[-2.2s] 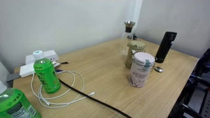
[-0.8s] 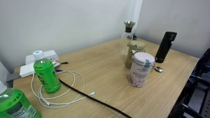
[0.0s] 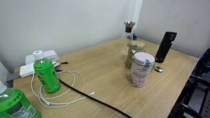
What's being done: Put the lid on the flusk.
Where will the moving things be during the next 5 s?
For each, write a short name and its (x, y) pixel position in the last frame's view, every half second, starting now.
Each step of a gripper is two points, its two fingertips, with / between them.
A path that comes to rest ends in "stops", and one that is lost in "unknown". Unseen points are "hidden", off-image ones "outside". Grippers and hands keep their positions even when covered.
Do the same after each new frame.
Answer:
gripper: outside outside (188, 6)/(185, 6) (191, 16)/(188, 16) (192, 17)/(188, 17) (188, 40)/(180, 42) (184, 41)/(175, 43) (182, 43)/(173, 45) (174, 52)/(165, 54) (171, 60)/(161, 62) (170, 65)/(160, 67)

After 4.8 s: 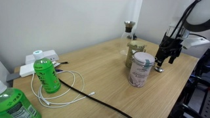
round silver metal lid: (159, 69) (159, 69) (159, 69) (159, 69) (159, 69) (159, 69) (159, 69) (159, 62) (156, 50) (156, 39) (156, 34)
gripper: (170, 63)/(160, 66) (169, 66)/(159, 69) (167, 66)/(157, 69) (165, 66)/(155, 69) (163, 67)/(156, 69) (160, 68)/(158, 68) (160, 68)/(160, 68) (160, 62)/(160, 62) (157, 48)/(157, 48) (157, 36)/(156, 36) (158, 32)/(157, 32)

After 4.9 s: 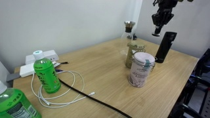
round silver metal lid: (156, 34) (157, 34) (154, 31) (145, 22) (135, 19) (132, 21) (130, 22) (130, 23) stops
gripper: (157, 32)/(157, 32) (158, 32)/(158, 32) (157, 29)/(156, 29) (146, 20)/(146, 20) (136, 16)/(135, 17) (132, 19)/(131, 19) (131, 21)/(130, 21) (131, 22)/(131, 22) (130, 25)/(130, 25) (132, 23)/(128, 24) (135, 16)/(126, 17)

